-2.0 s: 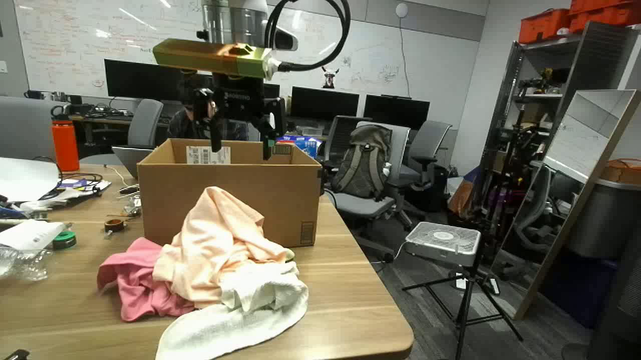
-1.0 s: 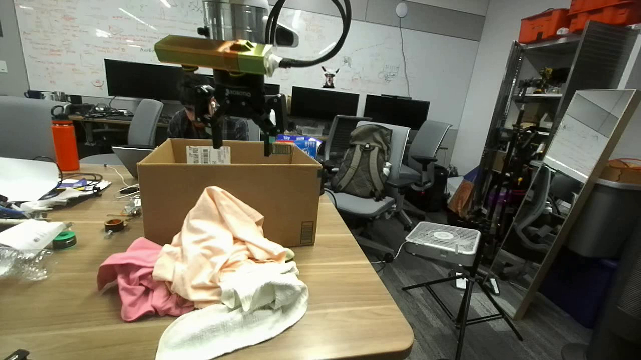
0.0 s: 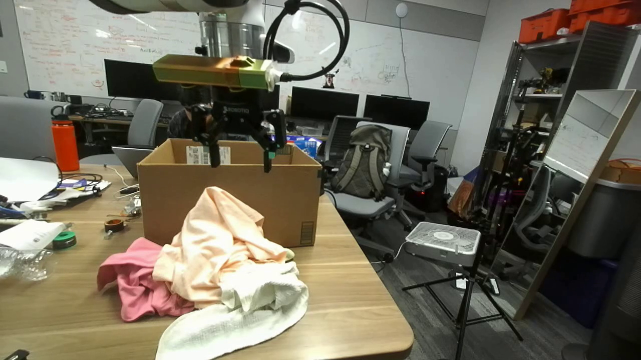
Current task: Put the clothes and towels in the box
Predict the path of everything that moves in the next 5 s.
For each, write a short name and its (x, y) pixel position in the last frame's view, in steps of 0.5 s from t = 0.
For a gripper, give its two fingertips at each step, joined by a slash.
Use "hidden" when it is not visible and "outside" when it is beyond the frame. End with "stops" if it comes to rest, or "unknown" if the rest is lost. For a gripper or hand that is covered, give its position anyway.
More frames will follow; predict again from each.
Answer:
gripper: (267, 170)/(219, 167) (272, 187)/(224, 190) (285, 197)/(238, 206) (274, 215)/(226, 224) (247, 234)/(200, 237) (238, 241)/(195, 242) (240, 248)/(198, 246) (236, 257)/(195, 254) (234, 264)/(193, 261) (244, 274)/(204, 273) (251, 285)/(212, 285)

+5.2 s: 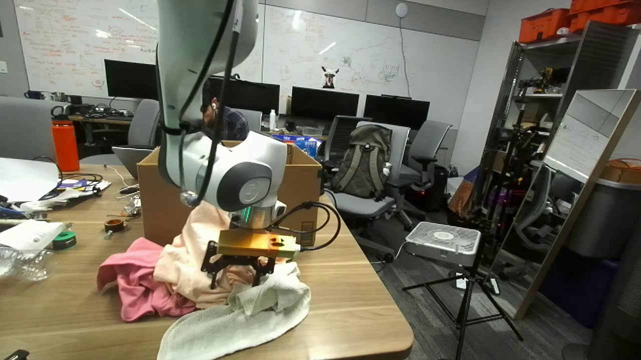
peach cloth: (218, 256) (222, 252) (225, 247) (228, 228) (231, 210) (223, 184) (205, 150) (189, 117) (172, 85) (156, 52) (155, 40)
white towel: (241, 314) (242, 312) (244, 309) (246, 298) (247, 288) (241, 269) (225, 235) (205, 200) (184, 172) (163, 144) (153, 129)
pale green cloth: (262, 272) (263, 271) (263, 267) (261, 246) (259, 224) (248, 198) (231, 166) (215, 137) (199, 108) (183, 80) (179, 69)
gripper: (253, 286)/(214, 286) (248, 285)/(230, 285) (247, 269)/(243, 268) (255, 234)/(251, 233) (260, 201)/(256, 200) (245, 162)/(241, 161) (226, 127)/(222, 126) (204, 89)/(200, 88) (175, 45)/(171, 43) (160, 22)/(157, 20) (148, 11)/(145, 9)

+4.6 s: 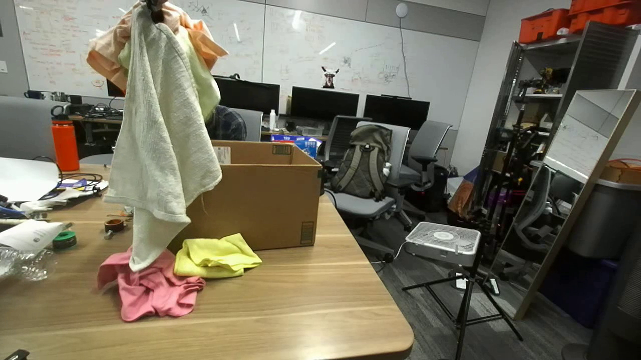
peach cloth: (152, 46) (156, 38) (160, 30) (162, 28) (151, 19) (144, 11) (159, 15) (171, 12) (186, 8) (202, 5) (215, 12)
white towel: (158, 138) (152, 127) (146, 116) (149, 110) (136, 96) (120, 78) (127, 69) (130, 58) (138, 48) (155, 43) (170, 48)
pale green cloth: (180, 74) (179, 68) (178, 62) (177, 58) (164, 48) (151, 32) (155, 22) (161, 13) (171, 5) (185, 3) (197, 8)
gripper: (158, 21)/(155, 19) (145, 9)/(143, 6) (149, 4)/(147, 1) (158, 7)/(156, 4) outside outside outside outside outside outside outside

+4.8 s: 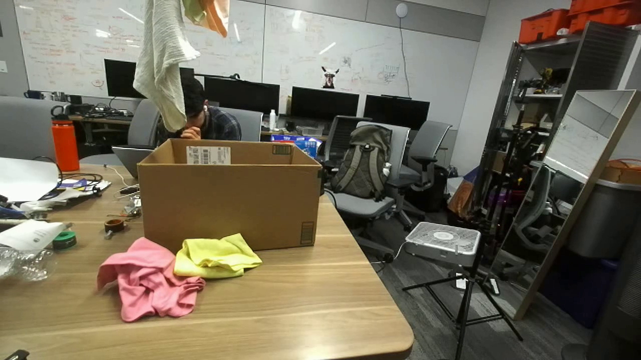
peach cloth: (211, 6) (221, 21) (228, 32) hidden hidden hidden hidden hidden hidden hidden hidden
white towel: (165, 42) (177, 56) (185, 66) hidden hidden hidden hidden hidden hidden hidden hidden
pale green cloth: (193, 3) (201, 16) (207, 26) hidden hidden hidden hidden hidden hidden hidden hidden
gripper: outside outside outside outside outside outside outside (308, 31)/(271, 34) (315, 81)/(271, 91) (313, 119)/(268, 135) (297, 154)/(248, 171)

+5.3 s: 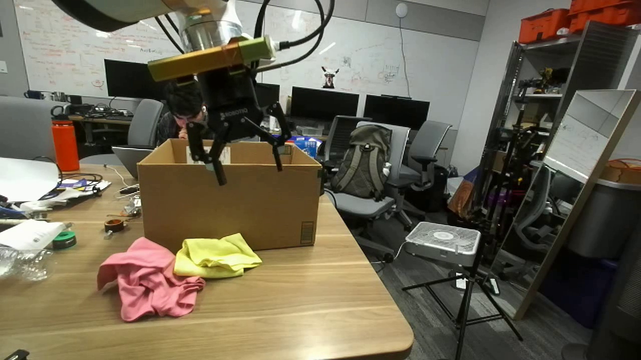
gripper: (280, 170)/(228, 183) (239, 197)/(183, 204) (207, 217)/(150, 217) (187, 227)/(132, 222) (176, 224)/(124, 218) (169, 225)/(117, 221) (171, 236)/(120, 235) (172, 243)/(123, 244) (178, 252)/(129, 256) (182, 260)/(134, 265) (175, 274)/(128, 281)

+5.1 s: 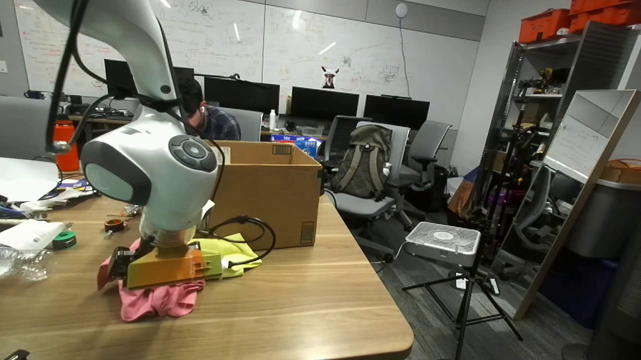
pink cloth: (149, 281) (149, 282) (148, 283) (148, 283) (147, 282) (147, 279) (150, 273) (163, 255) (186, 226) (205, 197) (205, 177)
gripper: (174, 276)/(126, 284) (164, 287)/(115, 294) (159, 286)/(110, 292) (159, 286)/(112, 293) (161, 288)/(116, 295) (151, 287)/(131, 289) (148, 282)/(142, 282) (165, 255)/(159, 255) (195, 223)/(189, 223) (213, 189)/(207, 189) (208, 158)/(202, 158)

